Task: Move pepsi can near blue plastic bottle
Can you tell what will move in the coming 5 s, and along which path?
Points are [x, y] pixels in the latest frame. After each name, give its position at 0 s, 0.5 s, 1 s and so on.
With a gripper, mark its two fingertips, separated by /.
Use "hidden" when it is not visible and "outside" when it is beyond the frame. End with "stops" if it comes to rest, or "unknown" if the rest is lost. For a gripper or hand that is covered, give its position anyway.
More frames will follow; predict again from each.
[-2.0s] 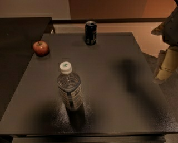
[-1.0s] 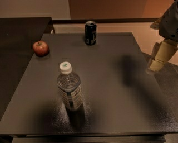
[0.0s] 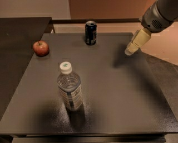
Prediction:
dark blue pepsi can: [91, 33] [91, 33] [91, 33] [91, 33] [91, 33] [91, 33] [91, 33] [91, 33] [92, 33] [94, 34] [96, 38]
robot gripper: [127, 53]/[139, 20] [118, 47]/[134, 20] [108, 41]/[124, 20] [100, 37]/[115, 19] [94, 35]/[109, 19] [90, 35]/[103, 21] [85, 35]/[97, 22] [85, 34]/[91, 25] [87, 32]/[90, 26] [89, 33]/[92, 26] [92, 37]/[94, 29]

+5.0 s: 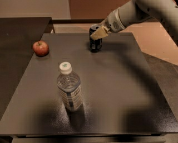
dark blue pepsi can: [96, 38] [98, 42] [100, 46] [102, 50] [102, 53] [101, 61] [100, 68] [98, 76] [97, 82] [95, 84] [95, 85]
robot gripper: [92, 37]/[94, 29] [94, 42]/[96, 32] [97, 46]/[99, 35] [100, 51]/[101, 39] [100, 55]/[101, 41] [100, 63]/[100, 47] [100, 70]/[99, 54] [99, 79]/[96, 61] [97, 86]/[94, 68] [96, 88]/[93, 69] [100, 95]/[92, 63]

